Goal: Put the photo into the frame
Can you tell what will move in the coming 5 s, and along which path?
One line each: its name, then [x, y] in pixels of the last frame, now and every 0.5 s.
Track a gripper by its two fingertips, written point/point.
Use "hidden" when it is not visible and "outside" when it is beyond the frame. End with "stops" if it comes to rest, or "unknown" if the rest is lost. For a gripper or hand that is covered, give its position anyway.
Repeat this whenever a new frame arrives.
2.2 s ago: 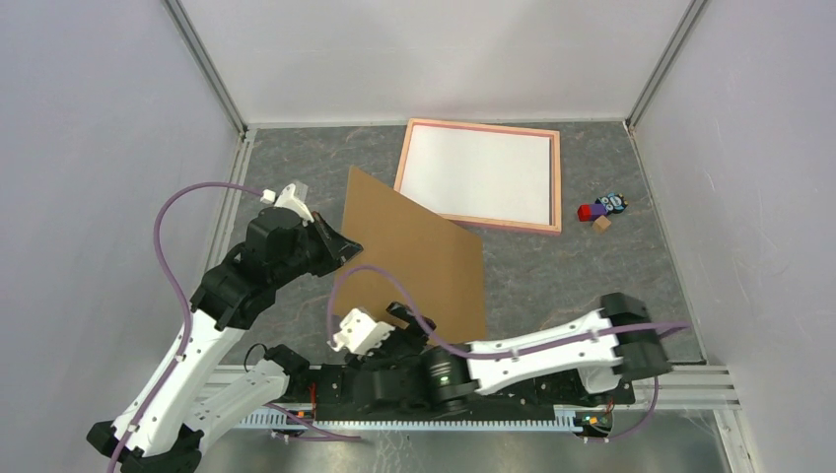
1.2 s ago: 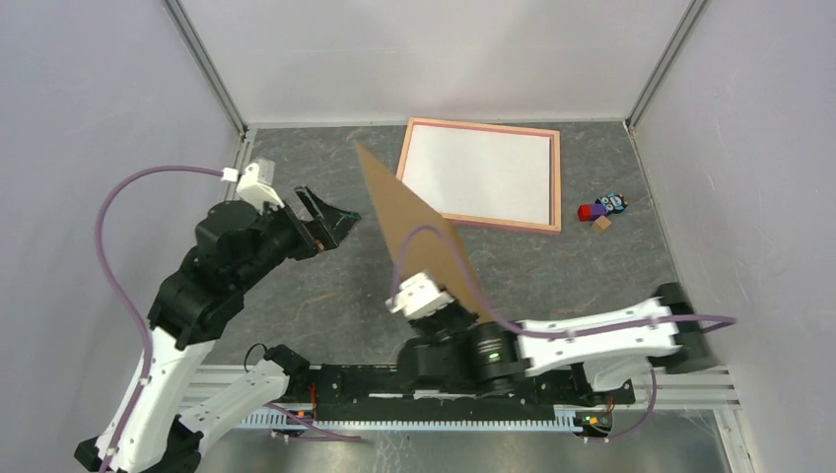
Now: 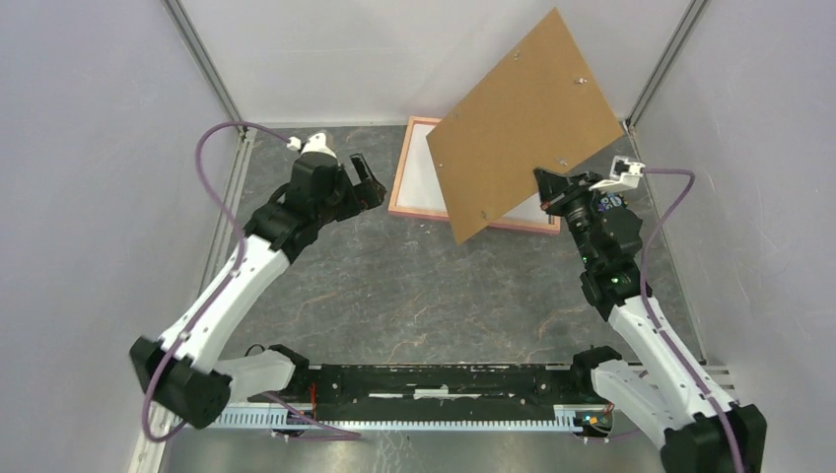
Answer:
brown backing board: [520, 129] [541, 135] [533, 145] [523, 160] [512, 175] [493, 199] [475, 220] [473, 222] [473, 220] [471, 220] [464, 218]
wooden picture frame: [479, 175] [479, 175] [476, 182] [469, 193] [463, 205] [459, 214] [457, 221] stops
robot's left gripper: [349, 201]/[382, 188] [380, 189]/[408, 177] [386, 194]/[409, 188] [391, 205]/[397, 203] [392, 256]/[397, 253] [377, 287]/[398, 275] [351, 209]/[385, 202] [360, 194]/[397, 193] [357, 199]/[394, 199] stops
robot's right gripper: [537, 168]/[537, 168] [579, 173]/[579, 173] [575, 176]/[575, 176] [575, 178]/[575, 178] [554, 195]/[554, 195] [523, 219]/[523, 219] [510, 235]/[510, 235] [505, 239]/[505, 239] [503, 235]/[503, 235] [502, 234]/[502, 234] [494, 235]/[494, 235]

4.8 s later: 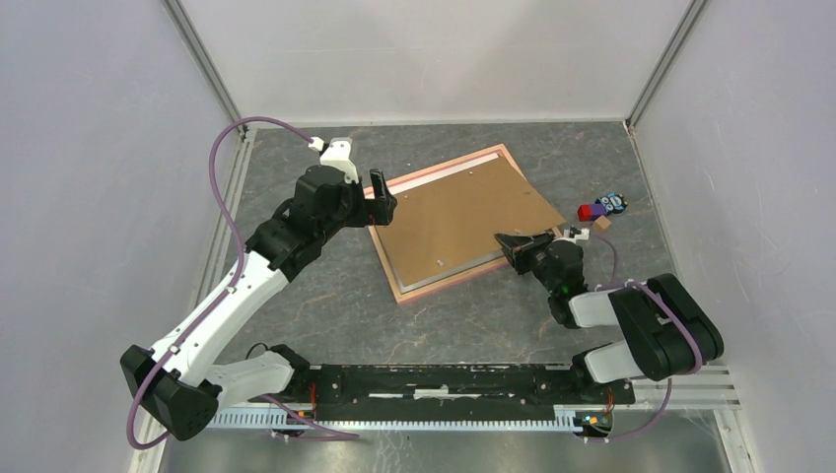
robot's left gripper: [358, 199]/[395, 199] [358, 199]/[395, 200] [359, 200]/[396, 201] [360, 201]/[396, 201] [360, 201]/[396, 201] [361, 201]/[397, 202] [363, 202]/[399, 203] [363, 202]/[399, 203] [364, 203]/[399, 204] [363, 203]/[399, 204] [370, 213]/[405, 213]
robot's right gripper: [495, 236]/[495, 236] [492, 232]/[492, 232] [487, 230]/[487, 230] [484, 225]/[487, 235] [480, 224]/[490, 245] [474, 228]/[487, 249] [473, 232]/[485, 253] [465, 241]/[478, 261] [462, 241]/[476, 259] [459, 237]/[476, 254] [474, 210]/[506, 211]

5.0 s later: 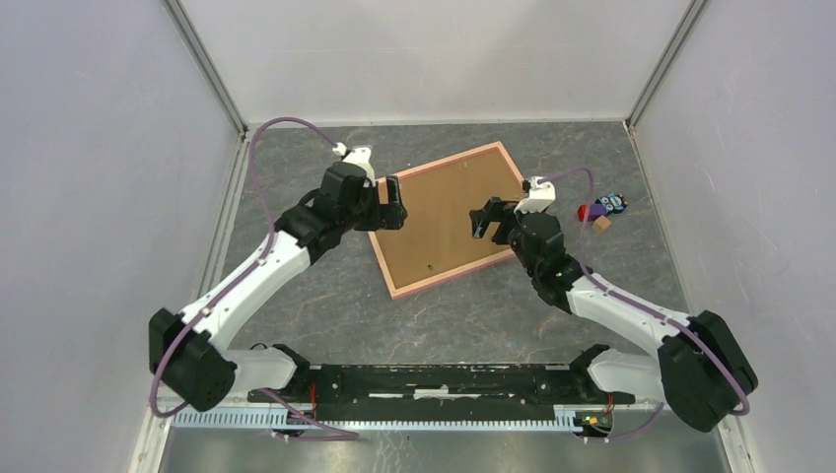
brown backing board: [452, 216] [452, 216] [450, 218] [445, 224] [439, 230] [436, 233] stops
wooden picture frame: [452, 216] [452, 216] [450, 218] [445, 224] [439, 230] [436, 233] stops
robot's left gripper: [370, 213]/[405, 212] [372, 266]/[397, 259] [378, 268]/[383, 267] [358, 277]/[364, 278] [357, 277]/[363, 278] [357, 277]/[363, 277] [357, 277]/[363, 277] [357, 277]/[363, 277] [356, 277]/[362, 278] [356, 279]/[361, 280] [349, 277]/[367, 279]
robot's right gripper: [473, 211]/[506, 211] [511, 219]/[545, 219] [516, 221]/[551, 220] [508, 228]/[541, 221] [508, 229]/[533, 222] [506, 221]/[527, 216] [507, 218]/[524, 214] [511, 216]/[521, 214] [515, 216]/[519, 215] [510, 233]/[533, 231] [505, 230]/[532, 228]

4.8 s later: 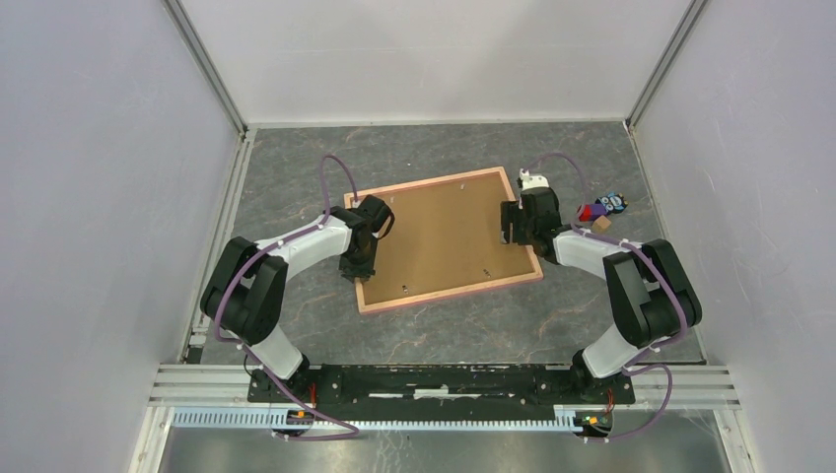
brown backing board: [438, 238] [438, 238] [438, 238] [438, 238] [438, 238] [432, 234] [431, 238] [423, 245] stops
wooden picture frame: [438, 238] [438, 238] [438, 238] [438, 238] [438, 238] [432, 234] [431, 238] [423, 245] stops
robot's left gripper: [356, 280]/[362, 280] [347, 269]/[368, 272] [364, 272]/[398, 261] [444, 309]/[463, 283] [449, 297]/[458, 281] [439, 297]/[446, 285] [395, 287]/[408, 283] [365, 268]/[365, 268] [350, 265]/[369, 269] [339, 295]/[360, 277] [357, 292]/[370, 279]
robot's right gripper: [505, 231]/[532, 230] [506, 229]/[534, 228] [513, 232]/[541, 231] [516, 232]/[544, 232] [519, 233]/[547, 233] [522, 232]/[550, 233] [524, 231]/[552, 232] [512, 236]/[540, 232] [493, 238]/[519, 229] stops

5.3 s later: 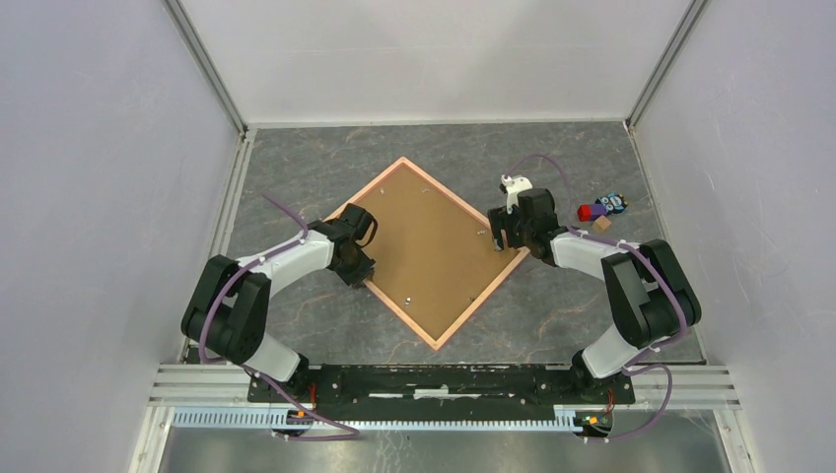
brown backing board: [421, 247] [430, 240] [431, 240] [431, 240] [431, 240] [431, 240] [432, 240] [434, 239] [436, 238] [441, 247] [441, 247]
wooden picture frame: [421, 247] [430, 240] [431, 240] [431, 240] [431, 240] [431, 240] [432, 240] [434, 239] [436, 238] [441, 247] [441, 247]
robot's left gripper: [364, 283]/[368, 280] [367, 267]/[371, 265] [368, 265]/[372, 263] [368, 265]/[372, 263] [369, 265]/[373, 263] [369, 265]/[373, 263] [368, 265]/[372, 263] [368, 265]/[372, 263] [373, 260]/[377, 259] stops
robot's right gripper: [495, 237]/[521, 229] [490, 237]/[515, 228] [493, 236]/[515, 227] [491, 231]/[510, 223] [493, 228]/[505, 223] [492, 227]/[505, 221] [495, 228]/[504, 224] [497, 227]/[505, 224] [498, 238]/[524, 229] [497, 231]/[525, 223] [483, 212]/[508, 206]

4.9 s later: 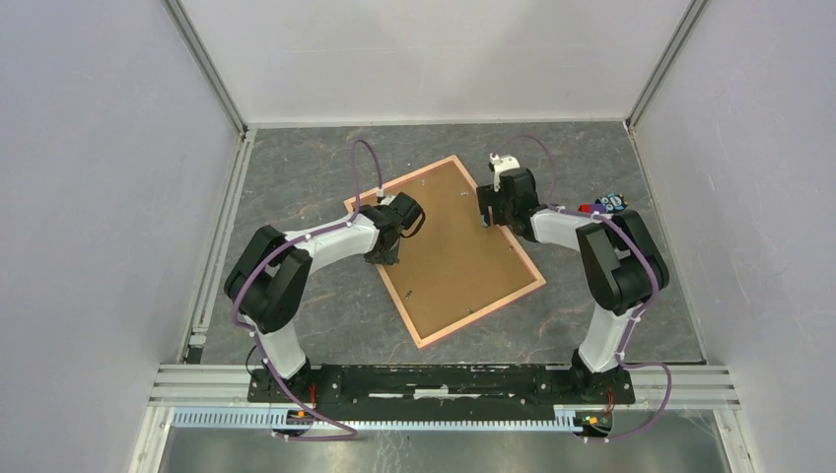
robot's left gripper: [378, 262]/[383, 263] [378, 262]/[382, 263] [378, 262]/[382, 263] [378, 262]/[382, 263] [378, 262]/[383, 263] [378, 262]/[382, 263] [370, 264]/[378, 265] [367, 298]/[390, 290] [360, 287]/[378, 278] [366, 267]/[370, 267] [376, 235]/[376, 235]
robot's right gripper: [484, 214]/[510, 208] [472, 202]/[492, 197] [467, 193]/[485, 189] [464, 189]/[482, 185] [471, 187]/[481, 185] [473, 188]/[479, 187] [471, 198]/[488, 193] [495, 213]/[521, 208] [497, 212]/[522, 208] [503, 210]/[529, 207] [509, 211]/[535, 209]

